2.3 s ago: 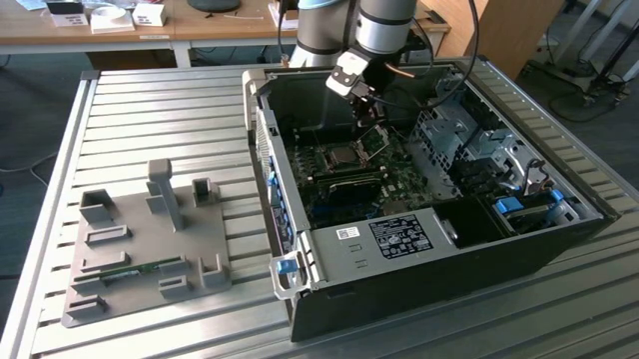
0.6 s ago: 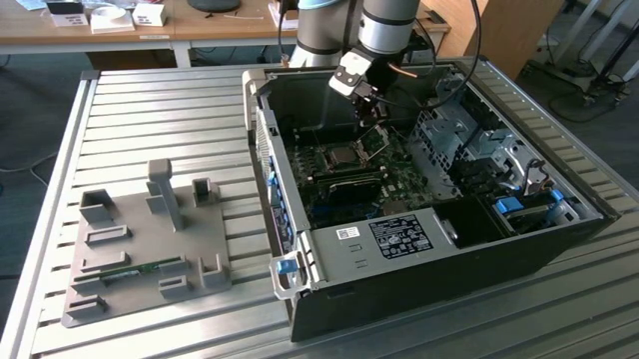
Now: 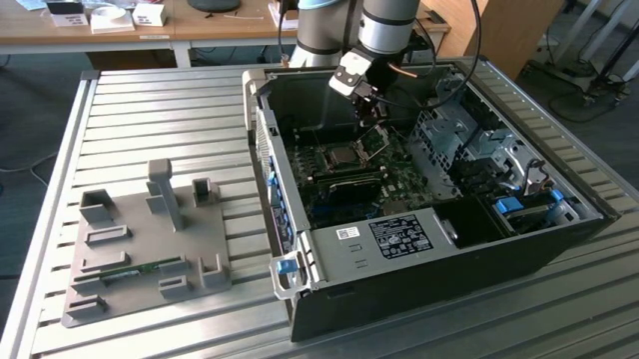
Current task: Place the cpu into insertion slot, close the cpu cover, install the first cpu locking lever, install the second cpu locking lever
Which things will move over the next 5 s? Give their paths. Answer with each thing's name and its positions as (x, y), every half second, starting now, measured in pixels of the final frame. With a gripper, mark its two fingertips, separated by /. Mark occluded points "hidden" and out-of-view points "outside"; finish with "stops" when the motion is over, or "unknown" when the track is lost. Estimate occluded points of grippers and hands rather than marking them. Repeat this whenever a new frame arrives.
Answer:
robot gripper: (361, 127)/(367, 126) (362, 127)/(368, 126) (365, 127)/(371, 126) (367, 127)/(373, 126) (369, 127)/(375, 126) (371, 127)/(377, 126) (371, 127)/(377, 126) stops

